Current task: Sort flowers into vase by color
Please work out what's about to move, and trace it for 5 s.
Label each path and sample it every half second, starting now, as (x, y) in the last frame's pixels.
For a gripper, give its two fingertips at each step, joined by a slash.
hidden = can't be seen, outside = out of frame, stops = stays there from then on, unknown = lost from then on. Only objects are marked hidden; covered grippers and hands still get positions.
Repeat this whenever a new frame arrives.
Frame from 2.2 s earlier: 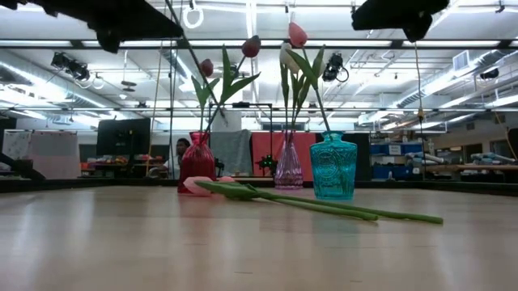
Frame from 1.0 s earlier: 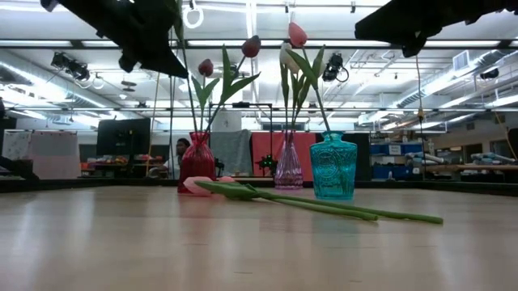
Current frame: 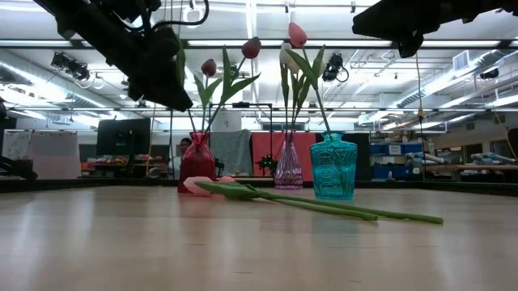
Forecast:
pink tulip: (291, 200) (291, 200) (291, 200) (291, 200) (291, 200) (291, 200) (294, 200) (295, 200) (290, 179) (308, 117) (330, 50)
pink tulip: (290, 201) (290, 201) (290, 201) (290, 201) (290, 201) (290, 201) (291, 202) (291, 202) (289, 190) (284, 193) (280, 203)
robot's left gripper: (186, 110)/(192, 107) (176, 102)/(179, 99) (170, 55)/(164, 43) (176, 30)/(165, 11) (183, 47)/(176, 31) (183, 49)/(175, 33) (183, 50)/(175, 35) stops
robot's right gripper: (353, 22)/(352, 30) (353, 22)/(352, 30) (351, 26)/(350, 34) (315, 52)/(315, 60) (255, 122)/(260, 124) (257, 186)/(263, 182) (255, 193)/(265, 186) (263, 202)/(274, 194) (268, 196)/(270, 195) (272, 101)/(274, 102) (315, 58)/(316, 58)

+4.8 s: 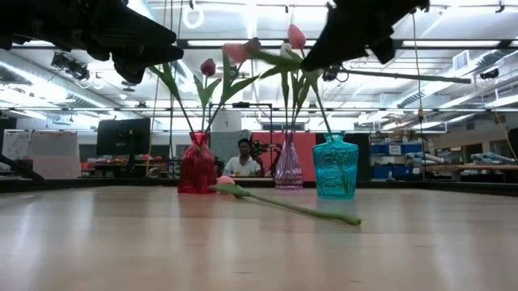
pink tulip: (329, 69) (332, 22) (318, 34) (296, 46) (297, 61) (301, 79) stops
robot's right gripper: (305, 68)/(306, 69) (315, 8)/(315, 9) (313, 22)/(313, 23) (288, 33)/(288, 34) (288, 46)/(289, 46) (306, 73)/(310, 74) (327, 80)/(333, 82) (281, 114)/(285, 117) (234, 94)/(247, 106) (231, 184)/(251, 179) (243, 209)/(249, 207)

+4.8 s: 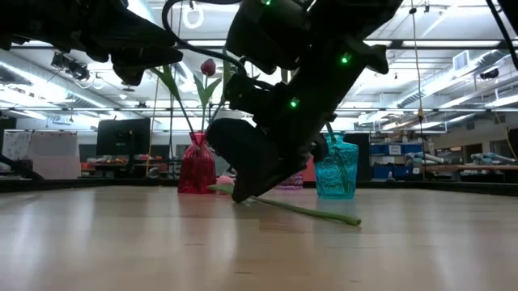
pink tulip: (280, 203) (294, 188) (320, 143) (353, 79) (329, 57) (305, 35) (300, 51) (313, 64) (317, 76) (319, 80) (319, 81)
dark red tulip: (225, 99) (216, 92) stops
robot's left gripper: (182, 55)/(174, 40) (181, 58)/(174, 43) (181, 59)/(174, 44) (181, 56)/(173, 41) (182, 53)/(174, 37) (182, 53)/(174, 37) (181, 55)/(174, 40) (180, 59)/(173, 44) (180, 59)/(173, 44) (177, 51)/(169, 38) (150, 45)/(147, 34)
robot's right gripper: (238, 206)/(254, 200) (257, 206)/(257, 206) (297, 148)/(297, 148) (328, 64)/(328, 64) (338, 3)/(338, 4) (305, 12)/(305, 12) (292, 42)/(292, 42) (313, 57)/(314, 57) (324, 85)/(328, 87) (344, 84)/(347, 92) (372, 78)/(372, 86)

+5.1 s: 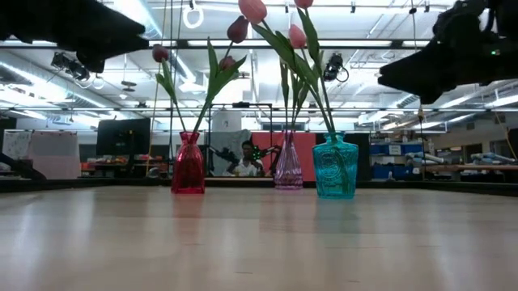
robot's left gripper: (149, 45)/(145, 33) (121, 31)/(111, 13) (109, 44)/(102, 32) (101, 36)/(96, 29) (102, 40)/(98, 34) (100, 12)/(94, 5) outside (101, 6)/(99, 4) stops
robot's right gripper: (378, 72)/(377, 81) (397, 56)/(392, 68) (411, 31)/(405, 44) (417, 19)/(410, 32) (411, 29)/(408, 40) (413, 23)/(408, 37) stops

